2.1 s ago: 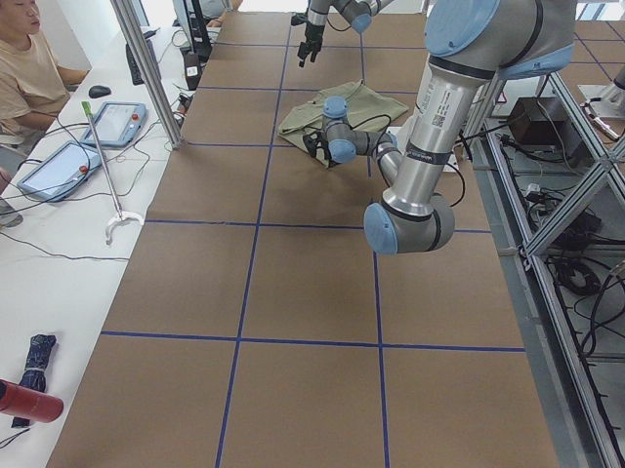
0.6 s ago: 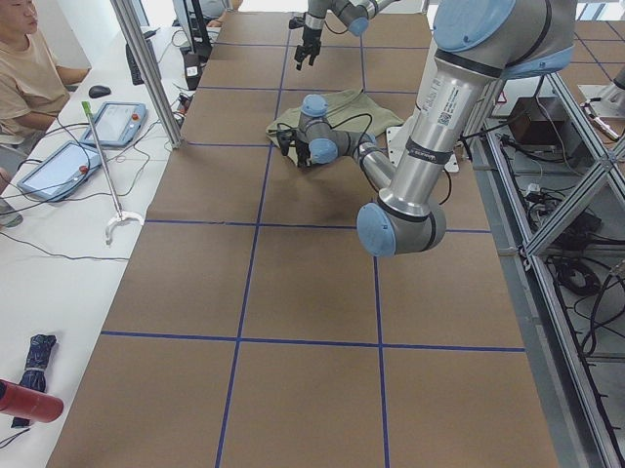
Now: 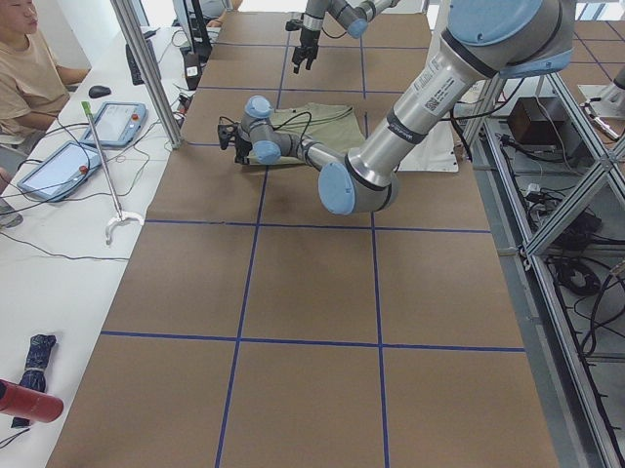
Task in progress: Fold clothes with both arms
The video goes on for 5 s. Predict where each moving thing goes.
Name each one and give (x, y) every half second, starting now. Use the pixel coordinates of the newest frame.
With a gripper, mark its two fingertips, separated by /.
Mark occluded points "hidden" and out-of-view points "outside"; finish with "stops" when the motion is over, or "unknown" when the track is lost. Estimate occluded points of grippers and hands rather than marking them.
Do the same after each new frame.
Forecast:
olive green shirt: (307, 134) (290, 137) (287, 139) stops
robot's left gripper: (236, 162)/(236, 162) (218, 161)/(218, 161) (216, 163)/(216, 162) (217, 156)/(217, 150) (234, 152)/(234, 143) (239, 155)/(239, 146) (240, 155)/(239, 146) (240, 154)/(239, 145) (240, 151)/(240, 142) (242, 148)/(241, 139) (249, 147)/(249, 137)
robot's right gripper: (296, 75)/(307, 72) (296, 77)/(307, 74) (300, 81)/(311, 78) (316, 97)/(325, 91) (331, 113)/(334, 102) (335, 126)/(333, 111) (338, 126)/(333, 110) (336, 123)/(331, 108) (337, 104)/(331, 89) (330, 106)/(325, 91) (307, 110)/(304, 94)

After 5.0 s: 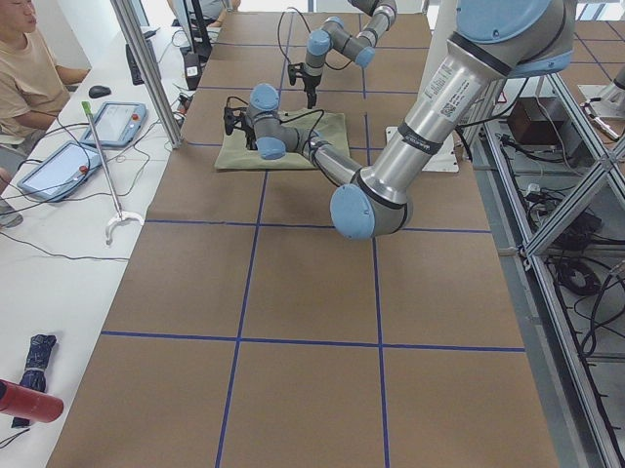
robot's left gripper: (249, 147)/(249, 137) (260, 142)/(260, 132) (262, 141)/(262, 130) (262, 140)/(262, 129) (262, 139)/(262, 128) (260, 138)/(261, 127) (261, 141)/(262, 130) (267, 144)/(266, 133) (303, 146)/(301, 136) (338, 157)/(334, 148) (355, 170)/(350, 161)
robot's right gripper: (307, 110)/(304, 94) (298, 116)/(299, 102) (313, 122)/(322, 113) (331, 122)/(343, 115) (334, 121)/(346, 116) (334, 121)/(342, 117) (337, 119)/(338, 118) (339, 118)/(340, 118) (351, 115)/(351, 115) stops

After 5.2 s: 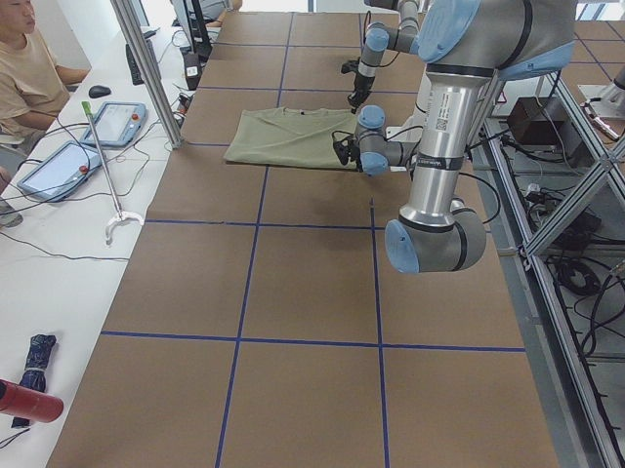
olive green shirt: (294, 138) (294, 138) (294, 138) (296, 138) (298, 138) (300, 137) (303, 137) (307, 136) (303, 136) (298, 138) (295, 139)
robot's left gripper: (357, 171)/(352, 162) (359, 172)/(355, 163) (360, 172)/(356, 164) (357, 167)/(357, 166) (355, 158)/(355, 158) (367, 152)/(367, 152) (383, 136)/(383, 136) (369, 117)/(368, 117) (329, 123)/(328, 122) (297, 137)/(297, 137) (280, 144)/(280, 143)
robot's right gripper: (353, 114)/(354, 114) (352, 114)/(353, 114) (352, 113)/(353, 113) (352, 113)/(353, 113) (352, 113)/(352, 113) (360, 111)/(361, 111) (371, 103)/(371, 103) (356, 95)/(357, 94) (323, 92)/(323, 92) (300, 98)/(301, 98) (288, 105)/(288, 105)

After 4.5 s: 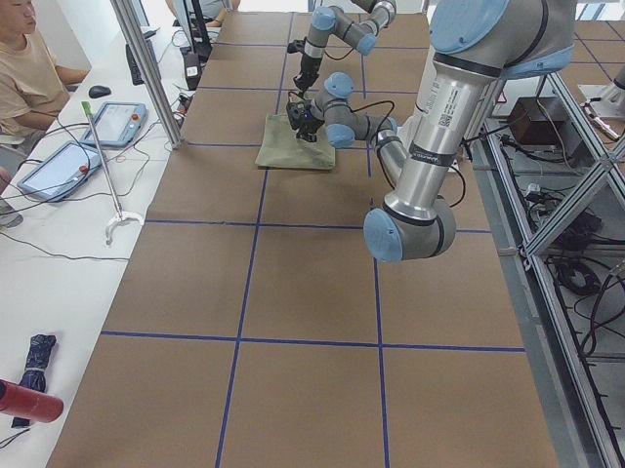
robot's left gripper: (299, 137)/(299, 136) (281, 143)/(281, 143) (270, 153)/(270, 152) (248, 160)/(247, 153) (240, 166)/(240, 158) (227, 196)/(230, 188) (215, 239)/(223, 227) (242, 262)/(255, 233) (255, 277)/(266, 247) (244, 304)/(257, 273) (248, 299)/(257, 266)
robot's right gripper: (302, 97)/(303, 97) (289, 105)/(289, 104) (279, 110)/(280, 109) (262, 109)/(269, 104) (253, 89)/(263, 80) (258, 52)/(263, 43) (267, 23)/(269, 14) (277, 17)/(277, 9) (286, 17)/(286, 9) (291, 18)/(292, 10) (296, 19)/(297, 11)

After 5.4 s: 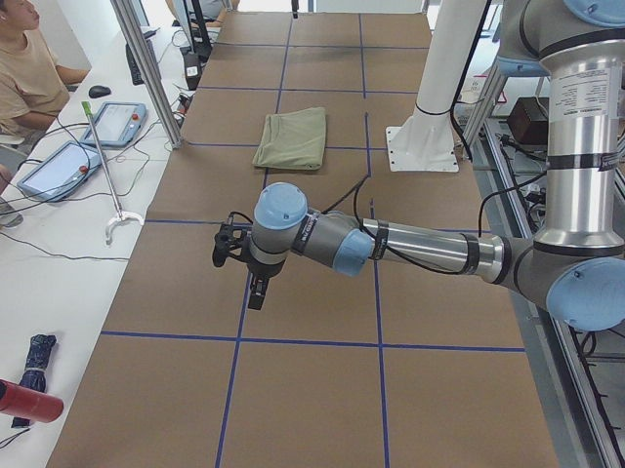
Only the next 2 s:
robot's left gripper: (253, 303)/(260, 270) (267, 314)/(273, 280) (272, 319)/(277, 285) (274, 322)/(279, 289) (275, 329)/(281, 295)

